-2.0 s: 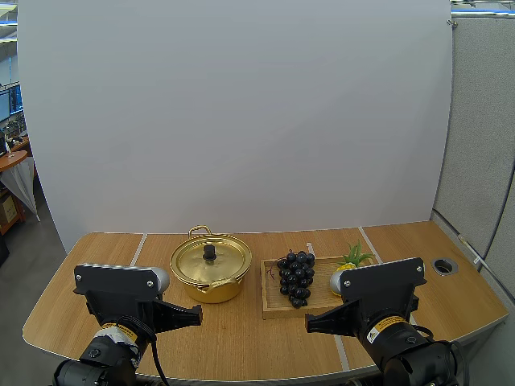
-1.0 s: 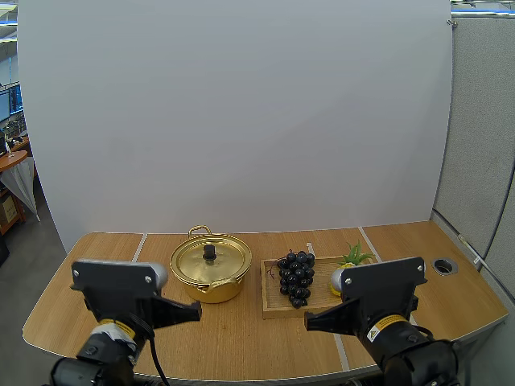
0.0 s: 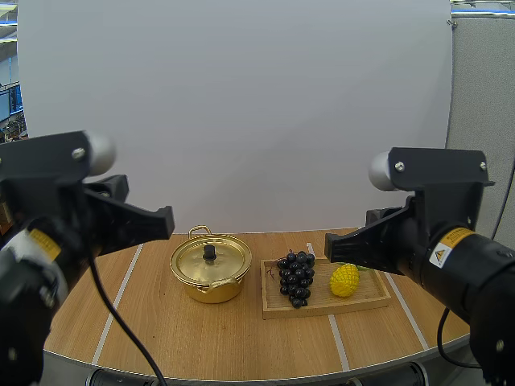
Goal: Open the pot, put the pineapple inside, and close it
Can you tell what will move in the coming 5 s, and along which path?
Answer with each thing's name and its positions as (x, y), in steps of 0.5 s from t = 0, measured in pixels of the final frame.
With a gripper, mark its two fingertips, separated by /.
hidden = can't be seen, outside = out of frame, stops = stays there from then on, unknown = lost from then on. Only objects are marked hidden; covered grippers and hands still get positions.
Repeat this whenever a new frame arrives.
gold pot lid with black knob: (211, 258) (211, 258) (211, 258) (211, 258) (211, 258) (211, 258) (209, 259) (204, 186) (191, 45) (177, 2) (173, 0)
left gripper: (84, 183)/(121, 177) (122, 202)/(151, 198) (160, 222)/(181, 219) (198, 242)/(212, 240) (202, 250)/(217, 252) (201, 253)/(217, 255) (205, 255)/(213, 257) (199, 181)/(208, 182) (183, 43)/(194, 43) outside outside
right gripper: (369, 213)/(396, 211) (356, 216)/(389, 215) (343, 218)/(382, 218) (330, 220)/(375, 222) (329, 220)/(375, 222) (329, 220)/(375, 222) (329, 220)/(375, 222) (329, 220)/(375, 222) (329, 220)/(375, 222) (329, 217)/(375, 222) (329, 255)/(368, 264)

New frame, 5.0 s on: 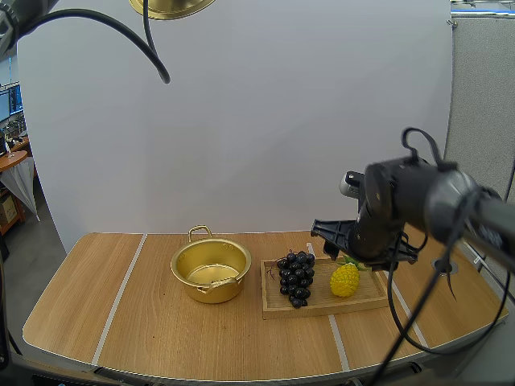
yellow toy pineapple: (348, 273) (348, 273) (348, 273) (348, 273) (344, 273) (345, 272) (341, 261) (309, 214) (276, 167) (237, 189) (206, 229)
right gripper: (329, 255)/(368, 264) (333, 251)/(370, 265) (334, 262)/(367, 277) (329, 269)/(360, 285) (324, 274)/(354, 290) (326, 278)/(353, 294) (323, 269)/(351, 284) (290, 228)/(325, 234) (258, 186)/(300, 184) (223, 209)/(262, 203) (199, 248)/(230, 237)

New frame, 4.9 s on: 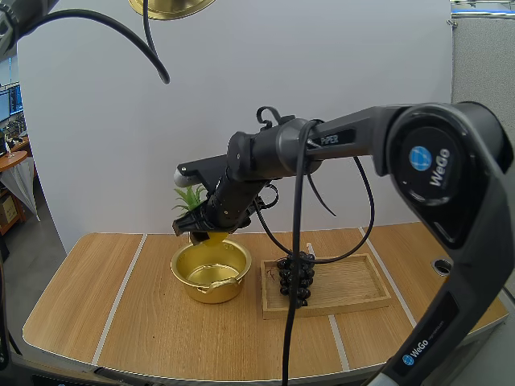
yellow toy pineapple: (204, 221) (212, 251) (212, 254) (216, 262) stops
right gripper: (196, 241)/(229, 231) (208, 270)/(232, 254) (205, 271)/(232, 256) (202, 270)/(235, 254) (199, 233)/(234, 218) (196, 194)/(230, 183) (211, 191)/(221, 187) (206, 202)/(216, 198) (202, 235)/(210, 232) (203, 244)/(211, 241) (202, 235)/(211, 232)

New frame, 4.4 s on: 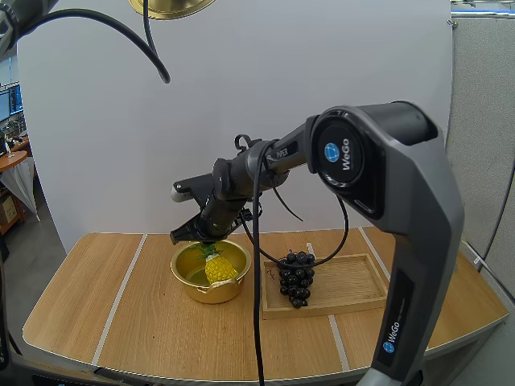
gold pot lid with black knob: (173, 0) (173, 0) (173, 0) (173, 0) (173, 0) (173, 0) (173, 0) (173, 0) (173, 0) (175, 5) (184, 28)
right gripper: (204, 246)/(212, 243) (203, 237)/(211, 233) (201, 227)/(210, 224) (200, 218)/(209, 215) (204, 236)/(212, 232) (207, 254)/(215, 250) (202, 225)/(211, 222) (216, 186)/(229, 185) (266, 181)/(288, 166) (314, 189)/(345, 162) (327, 217)/(363, 195)

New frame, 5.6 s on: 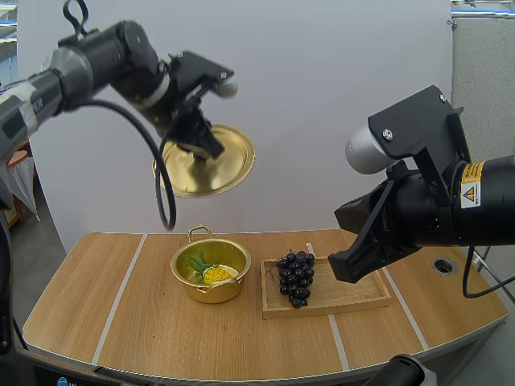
gold pot lid with black knob: (204, 161) (206, 204) (208, 247) (209, 251) (210, 254) stops
left gripper: (196, 158)/(206, 159) (199, 201)/(208, 202) (202, 244)/(211, 245) (202, 248)/(216, 246) (202, 252)/(220, 247) (203, 256)/(225, 248) (189, 161)/(216, 142) (150, 53)/(192, 86) (115, 31)/(166, 70) (67, 71)/(136, 108) (37, 102)/(114, 119)
right gripper: (336, 212)/(372, 191) (337, 212)/(373, 191) (338, 211)/(373, 191) (338, 211)/(373, 191) (338, 211)/(373, 191) (338, 211)/(373, 191) (338, 211)/(373, 191) (338, 211)/(373, 191) (338, 211)/(373, 191) (335, 212)/(372, 191) (351, 186)/(383, 169)

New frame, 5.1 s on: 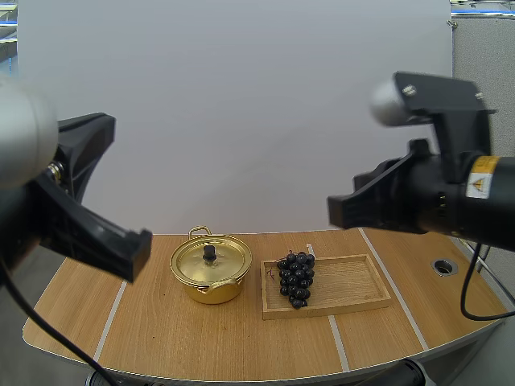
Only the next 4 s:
left gripper: (32, 107)/(110, 119) (31, 123)/(106, 121) (84, 196)/(135, 190) (112, 249)/(148, 242) (130, 273)/(157, 271) (135, 280)/(160, 280) stops
right gripper: (355, 179)/(386, 163) (390, 121)/(423, 122) (352, 211)/(381, 207) (341, 270)/(362, 266) (342, 284)/(361, 281) stops

